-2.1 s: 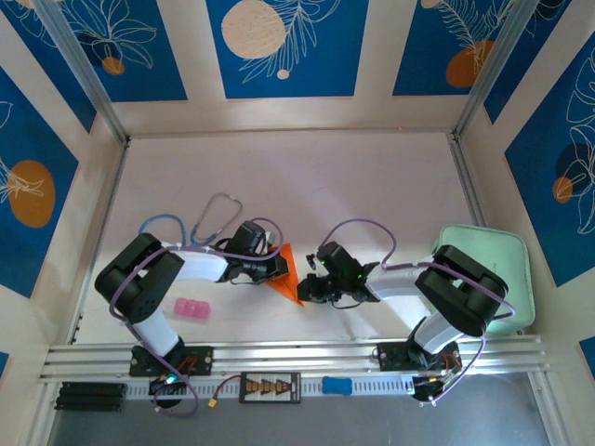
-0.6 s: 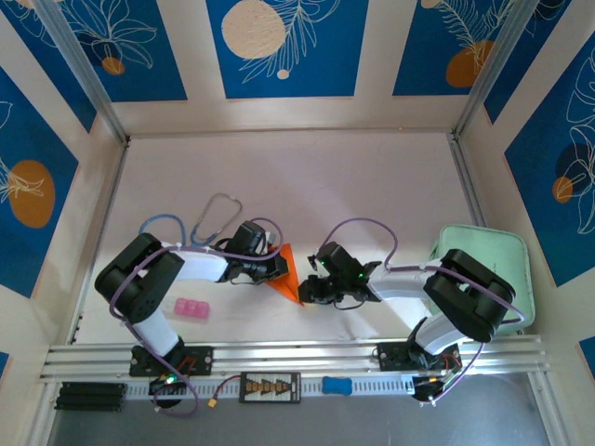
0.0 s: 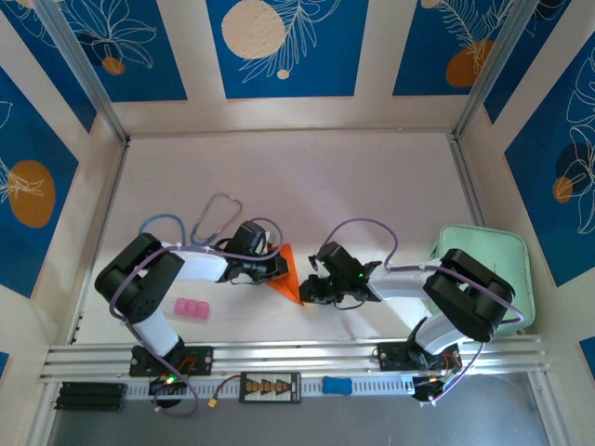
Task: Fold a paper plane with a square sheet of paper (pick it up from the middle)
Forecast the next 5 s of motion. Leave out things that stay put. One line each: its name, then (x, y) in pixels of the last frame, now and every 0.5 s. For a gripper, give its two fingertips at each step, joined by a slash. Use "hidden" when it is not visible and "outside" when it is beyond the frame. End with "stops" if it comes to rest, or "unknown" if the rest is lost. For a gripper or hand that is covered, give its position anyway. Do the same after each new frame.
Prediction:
robot's right gripper: (300, 297)/(304, 297) (294, 285)/(301, 286) (295, 288)/(300, 289) (297, 293)/(301, 294) (298, 296)/(303, 297) (300, 297)/(303, 297) (303, 299)/(305, 299) (304, 301)/(307, 301) (306, 303)/(307, 303) (309, 307)/(310, 307) (310, 295)/(311, 295)

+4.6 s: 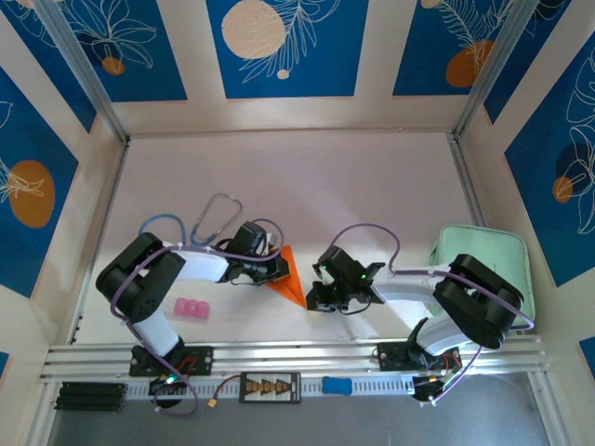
robot's right gripper: (309, 307)/(310, 307) (305, 288)/(305, 288) (288, 289)/(289, 290) (293, 294)/(293, 294) (298, 297)/(298, 297) (309, 303)/(309, 303) (310, 295)/(310, 295) (294, 286)/(295, 286) stops

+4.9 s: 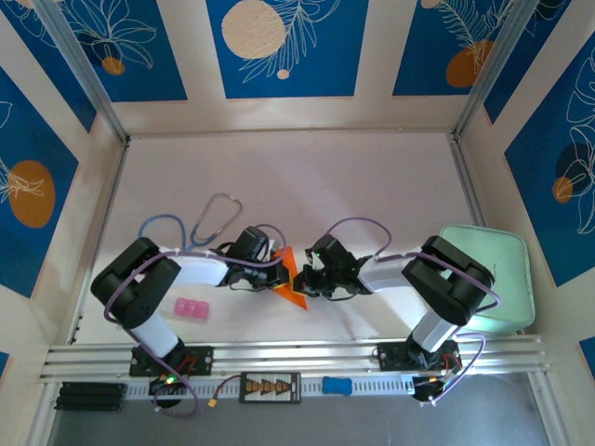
robot's left gripper: (288, 280)/(289, 280) (278, 267)/(279, 267) (266, 254)/(267, 254) (255, 242)/(255, 242) (283, 260)/(284, 260) (278, 256)/(279, 256) (272, 253)/(272, 253) (267, 247)/(268, 246) (269, 248)/(270, 248) (270, 248)/(270, 248) (280, 251)/(281, 250)
robot's right gripper: (294, 290)/(295, 290) (292, 289)/(293, 289) (292, 289)/(293, 289) (293, 290)/(294, 291) (294, 288)/(294, 288) (294, 287)/(294, 288) (293, 288)/(293, 289) (295, 288)/(295, 288) (302, 270)/(302, 271) (286, 279)/(286, 279) (286, 282)/(287, 282)

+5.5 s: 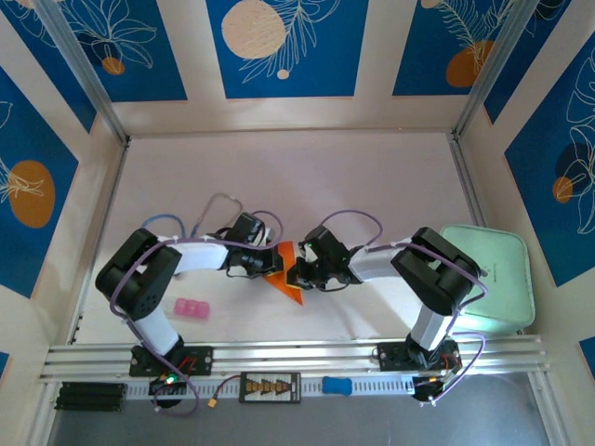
robot's left gripper: (282, 269)/(282, 269) (282, 269)/(283, 269) (283, 269)/(283, 269) (283, 269)/(284, 269) (281, 272)/(281, 271) (279, 258)/(280, 258) stops
robot's right gripper: (288, 283)/(288, 283) (295, 292)/(296, 292) (297, 297)/(298, 297) (311, 306)/(311, 306) (311, 294)/(319, 297) (306, 289)/(316, 295) (304, 294)/(313, 300) (298, 297)/(307, 303) (296, 298)/(304, 303) stops

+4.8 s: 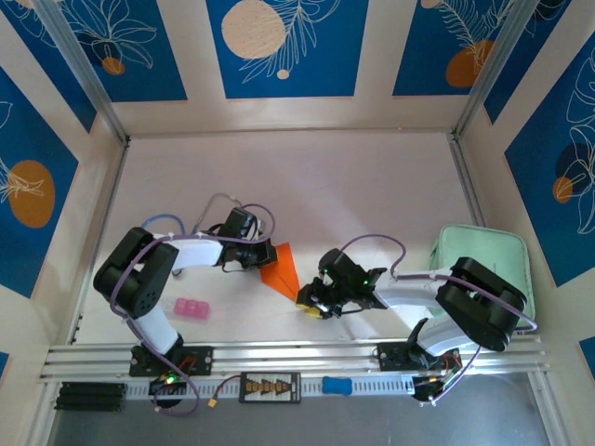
orange folded paper: (280, 271) (280, 271) (280, 271) (279, 270) (278, 269) (278, 268) (277, 268) (277, 268) (280, 270) (290, 268) (310, 248)
robot's left gripper: (275, 259)/(276, 259) (275, 260)/(276, 259) (275, 260)/(276, 259) (275, 259)/(276, 259) (271, 257)/(272, 257) (266, 254)/(267, 254) (262, 250)/(262, 250) (259, 249)/(260, 249) (256, 247)/(257, 247) (246, 239)/(247, 238) (249, 236)/(253, 234)
robot's right gripper: (298, 304)/(307, 310) (295, 298)/(303, 303) (292, 288)/(300, 293) (294, 288)/(296, 289) (295, 288)/(295, 288) (294, 286)/(294, 286) (294, 286)/(295, 286) (294, 284)/(295, 285) (295, 284)/(295, 285) (302, 290)/(303, 291) (321, 260)/(322, 260)

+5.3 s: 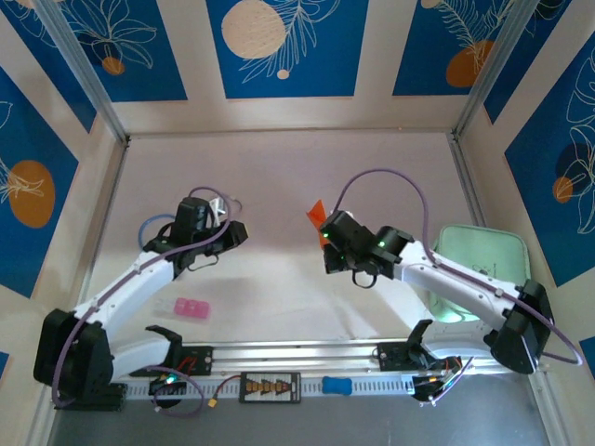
orange folded paper: (324, 228) (332, 230) (333, 234) (316, 258) (309, 263) (309, 262) (307, 268) stops
robot's left gripper: (242, 235)/(247, 233) (227, 235)/(235, 232) (214, 236)/(223, 232) (212, 238)/(221, 233) (227, 241)/(234, 237) (249, 246)/(253, 244) (259, 251)/(263, 249) (282, 255)/(286, 254) (303, 258)/(305, 258) (301, 265)/(301, 265) (300, 264)/(301, 264)
robot's right gripper: (336, 254)/(336, 254) (346, 251)/(347, 251) (348, 254)/(349, 254) (322, 277)/(324, 275) (307, 269)/(313, 268) (309, 273)/(310, 274) (304, 280)/(305, 280) (320, 253)/(324, 258) (331, 259)/(337, 264) (323, 262)/(332, 269) (322, 264)/(332, 272)

